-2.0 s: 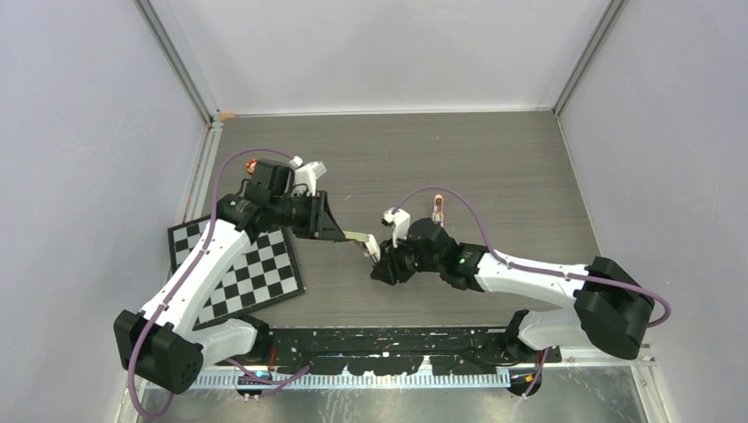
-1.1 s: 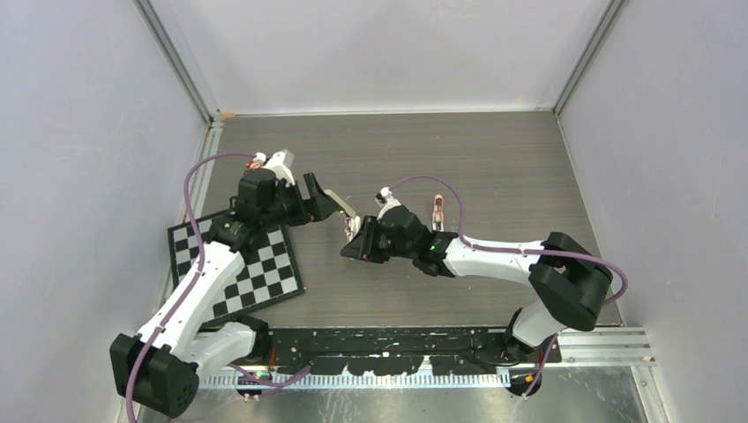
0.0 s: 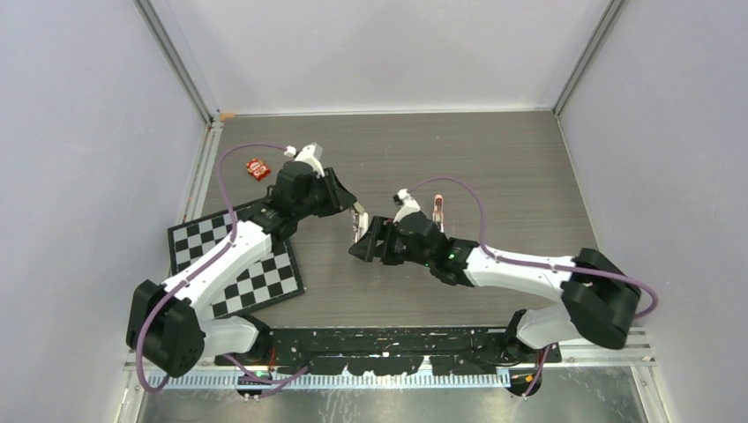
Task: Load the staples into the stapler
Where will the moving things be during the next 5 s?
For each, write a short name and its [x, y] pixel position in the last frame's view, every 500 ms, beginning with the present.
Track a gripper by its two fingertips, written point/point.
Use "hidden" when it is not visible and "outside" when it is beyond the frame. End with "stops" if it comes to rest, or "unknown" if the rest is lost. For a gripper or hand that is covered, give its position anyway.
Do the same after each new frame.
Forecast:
olive and white stapler: [356, 217] [369, 216] [374, 210] stops
robot's left gripper: [346, 200]/[354, 198] [358, 192]/[367, 191] [368, 189]/[377, 188] [371, 189]/[381, 188] [370, 189]/[383, 189] [367, 184]/[388, 184] [339, 172]/[376, 175] [307, 217]/[342, 229] [306, 228]/[339, 243] stops
robot's right gripper: [351, 250]/[372, 251] [398, 242]/[428, 244] [424, 246]/[456, 250] [429, 246]/[462, 250] [430, 244]/[464, 249] [434, 243]/[467, 249] [452, 221]/[487, 234] [519, 203]/[547, 230] [574, 253]/[590, 285] [573, 256]/[588, 289] [576, 260]/[588, 292]

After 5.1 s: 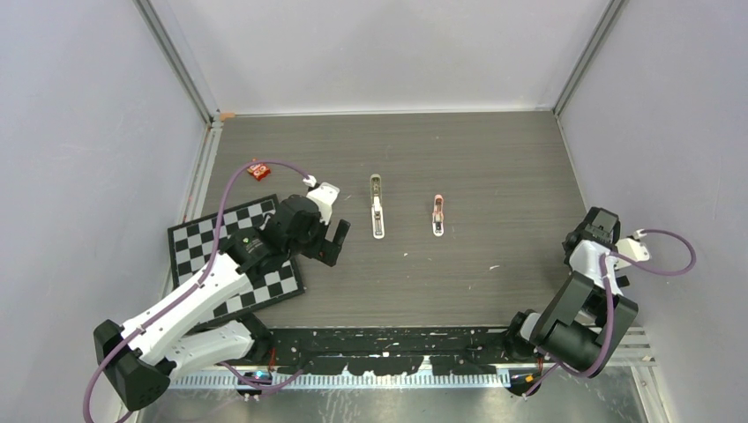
small white staple box: hidden hidden hidden hidden hidden hidden hidden [532, 237] hidden hidden [414, 273]
robot's right gripper: [577, 260]/[590, 292] [575, 264]/[587, 296] [570, 259]/[583, 289] [564, 249]/[578, 279] [567, 253]/[582, 283] [573, 254]/[584, 278] [572, 254]/[582, 274] [541, 234]/[554, 251] [468, 232]/[486, 240] [418, 265]/[438, 262] [402, 275]/[428, 267]

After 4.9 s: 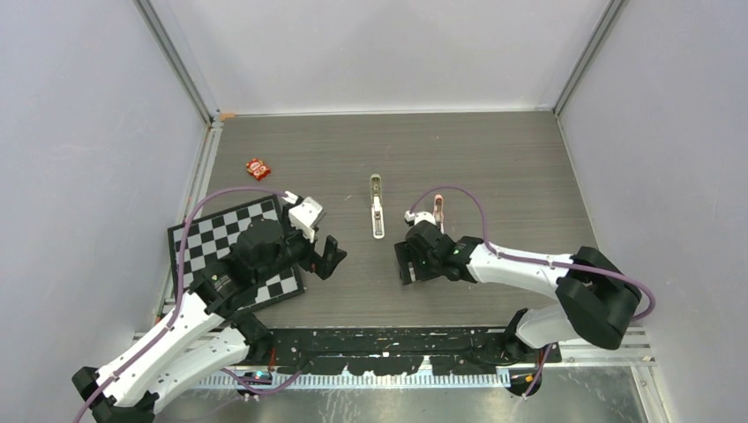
small white staple box: [414, 273] [414, 273] [414, 273] [414, 273] hidden hidden [399, 268] [397, 258] stops
robot's left gripper: [320, 230]/[346, 252] [361, 241]/[378, 271] [397, 256]/[408, 285] [410, 261]/[418, 287] [415, 264]/[421, 285] [417, 271]/[420, 280] [401, 267]/[404, 276] [395, 254]/[399, 263] stops
robot's right gripper: [402, 276]/[427, 268] [432, 245]/[454, 246] [449, 249]/[466, 257] [451, 247]/[469, 256] [452, 250]/[470, 259] [449, 249]/[467, 259] [434, 250]/[451, 259] [420, 249]/[431, 258] [415, 251]/[424, 260] [412, 253]/[421, 262] [408, 257]/[418, 266]

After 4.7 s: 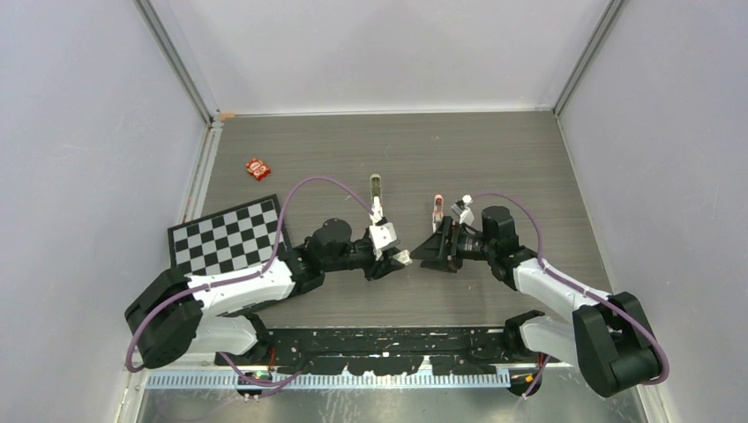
robot's right gripper: [411, 255]/[420, 264] [406, 259]/[416, 267] [403, 261]/[413, 269] [401, 258]/[411, 267] [401, 257]/[411, 265] [400, 253]/[411, 261] [400, 248]/[411, 255] [399, 250]/[410, 257] [398, 254]/[409, 262] [395, 257]/[406, 264] [397, 251]/[408, 257]

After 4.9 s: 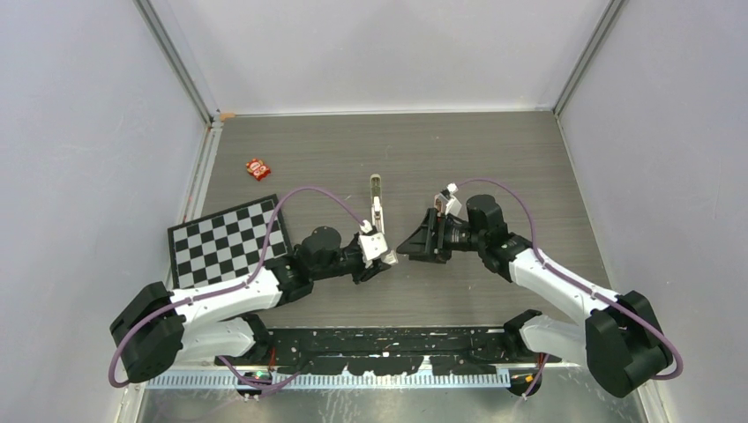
robot's left gripper: [387, 254]/[390, 264] [390, 254]/[393, 264] [391, 252]/[395, 264] [369, 239]/[380, 268] [380, 246]/[388, 277] [392, 248]/[398, 272] [397, 252]/[400, 269] [397, 255]/[400, 266] stops

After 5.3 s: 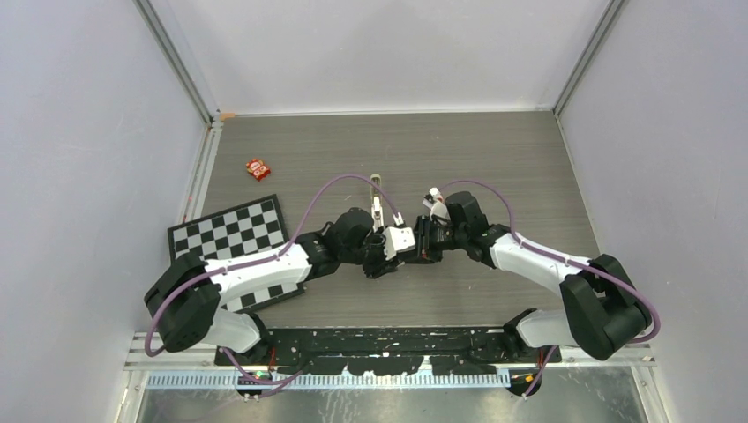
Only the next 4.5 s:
small white staple box: [399, 259] [395, 259] [395, 259] [395, 259] [395, 259] [401, 258] [413, 259] [429, 266] [436, 277] [436, 277]
inner tray of staples: hidden hidden hidden hidden hidden hidden [387, 263] [385, 271] [388, 284] [388, 285]
robot's left gripper: [394, 255]/[397, 269] [378, 248]/[385, 274] [374, 251]/[380, 278] [375, 253]/[380, 275] [378, 254]/[382, 271] [378, 257]/[381, 268] [374, 258]/[376, 268] [373, 271]/[377, 280] [378, 281]/[383, 291] [365, 250]/[389, 273]
robot's right gripper: [395, 258]/[398, 260] [395, 257]/[398, 258] [396, 257]/[398, 258] [396, 257]/[398, 258] [396, 257]/[398, 259] [398, 256]/[401, 258] [419, 254]/[423, 256] [430, 265]/[435, 268] [436, 269]/[450, 276] [436, 260]/[452, 267]

